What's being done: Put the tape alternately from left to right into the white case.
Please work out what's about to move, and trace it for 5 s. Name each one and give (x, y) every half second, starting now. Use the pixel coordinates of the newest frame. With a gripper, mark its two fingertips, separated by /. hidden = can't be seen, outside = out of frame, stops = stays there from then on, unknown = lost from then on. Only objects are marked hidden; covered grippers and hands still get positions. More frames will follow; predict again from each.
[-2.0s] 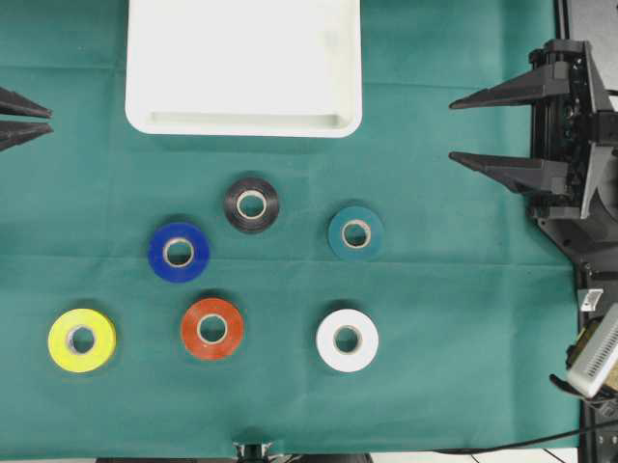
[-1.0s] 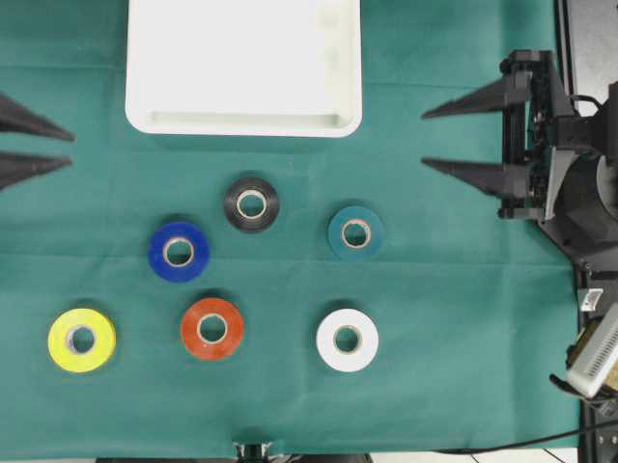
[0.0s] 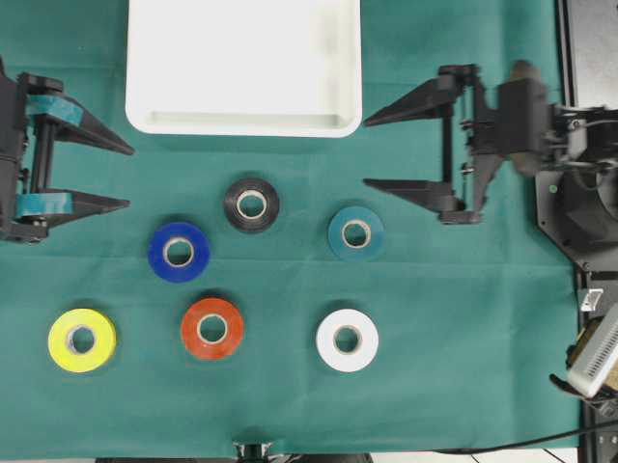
robot's left gripper: (130, 148)/(125, 207) (152, 160)/(150, 215) (163, 168)/(162, 220) stops
robot's right gripper: (371, 182)/(372, 122) (324, 192)/(327, 137) (304, 198)/(308, 147) (302, 198)/(306, 147) (302, 207)/(305, 155) (289, 250)/(288, 198) (264, 303)/(258, 249) (246, 314)/(240, 260) (226, 324)/(223, 272) (210, 333)/(208, 283) (209, 324)/(211, 279)

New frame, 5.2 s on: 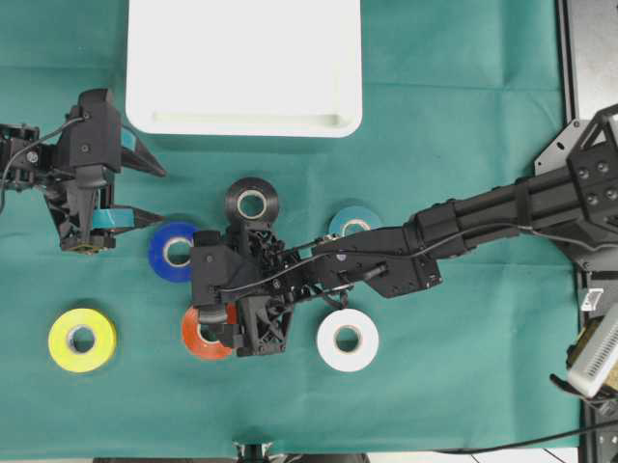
red tape roll: (211, 329) (214, 323) (218, 323) (223, 321) (236, 240) (278, 130) (302, 76) (307, 77) (309, 83) stops
robot's right gripper: (209, 323)/(212, 279) (209, 302)/(210, 295) (214, 304)/(214, 297) (219, 301)/(219, 292) (235, 222)/(236, 213) (283, 106)/(286, 98) (302, 51)/(306, 44) (314, 62)/(318, 56) (304, 83)/(331, 37) (302, 89)/(327, 42) (295, 121)/(315, 67)

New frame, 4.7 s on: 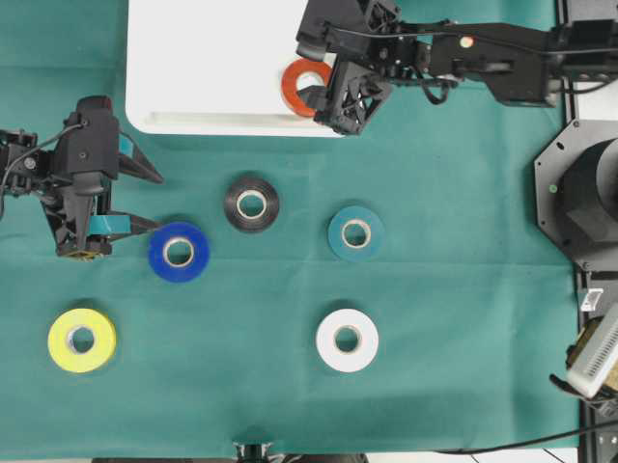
blue tape roll: (179, 252) (179, 252) (179, 252) (179, 252) (179, 252) (179, 252) (179, 253) (177, 258) (171, 265) (164, 272) (171, 245)
robot's left gripper: (159, 176)/(159, 228) (159, 176)/(159, 228) (159, 176)/(159, 228) (159, 179)/(159, 230) (165, 198)/(167, 247) (180, 214)/(181, 262) (182, 216)/(184, 262) (179, 230)/(179, 247) (175, 231)/(176, 248) (170, 242)/(169, 260) (172, 227)/(172, 244)
robot's right gripper: (295, 96)/(319, 45) (295, 144)/(310, 86) (304, 190)/(310, 129) (310, 199)/(313, 138) (310, 199)/(314, 138) stops

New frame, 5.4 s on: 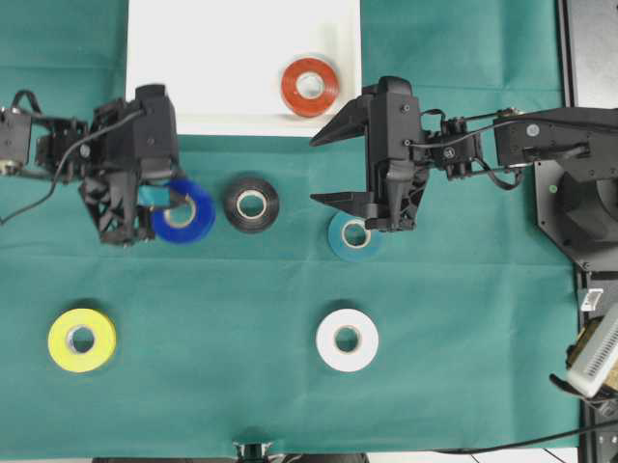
blue tape roll: (182, 210) (212, 144) (237, 90) (248, 88) stops
robot's left gripper: (185, 180)/(187, 197) (213, 107)/(217, 124) (235, 58)/(241, 74) (245, 59)/(250, 76) (238, 39)/(257, 95) (233, 38)/(252, 96) (208, 76)/(220, 139) (180, 108)/(185, 174) (168, 152)/(162, 221) (165, 159)/(158, 227) (165, 159)/(158, 227)
robot's right gripper: (314, 201)/(317, 141) (315, 201)/(318, 141) (317, 202)/(320, 142) (316, 202)/(320, 142) (316, 202)/(319, 142) (316, 202)/(320, 143) (317, 202)/(320, 143) (317, 202)/(320, 143) (317, 202)/(320, 143) (315, 204)/(318, 146) (286, 230)/(289, 173)

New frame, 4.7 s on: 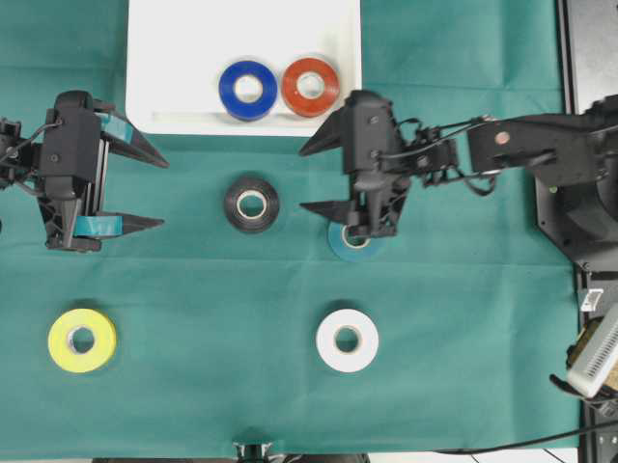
black tape roll: (251, 205) (251, 205) (251, 205) (252, 203) (253, 201) (254, 200) (250, 193) (240, 172) (218, 131) (194, 90) (187, 72)
robot's right gripper: (303, 209)/(306, 151) (277, 236)/(279, 179) (258, 247)/(260, 191) (251, 251)/(252, 196) (252, 244)/(254, 200) (253, 224)/(253, 217) (247, 217)/(247, 210) (248, 212)/(249, 205) (210, 151)/(211, 144) (191, 113)/(192, 106) (181, 94)/(182, 87)

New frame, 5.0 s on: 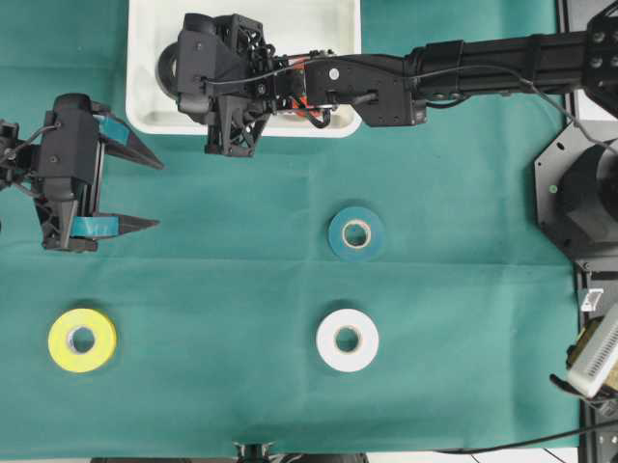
black tape roll: (186, 71) (187, 73) (187, 91) stops
robot's left gripper: (160, 160)/(153, 228) (160, 160)/(153, 228) (160, 160)/(153, 228) (159, 160)/(153, 228) (158, 160)/(152, 228) (158, 160)/(152, 228) (156, 160)/(150, 228) (156, 163)/(148, 231) (125, 215)/(104, 282) (89, 267)/(55, 327) (90, 274)/(56, 331)
robot's right gripper: (181, 94)/(182, 87) (182, 98)/(185, 84) (177, 124)/(189, 64) (189, 132)/(200, 72) (221, 168)/(226, 106) (257, 194)/(258, 132) (288, 207)/(286, 144) stops

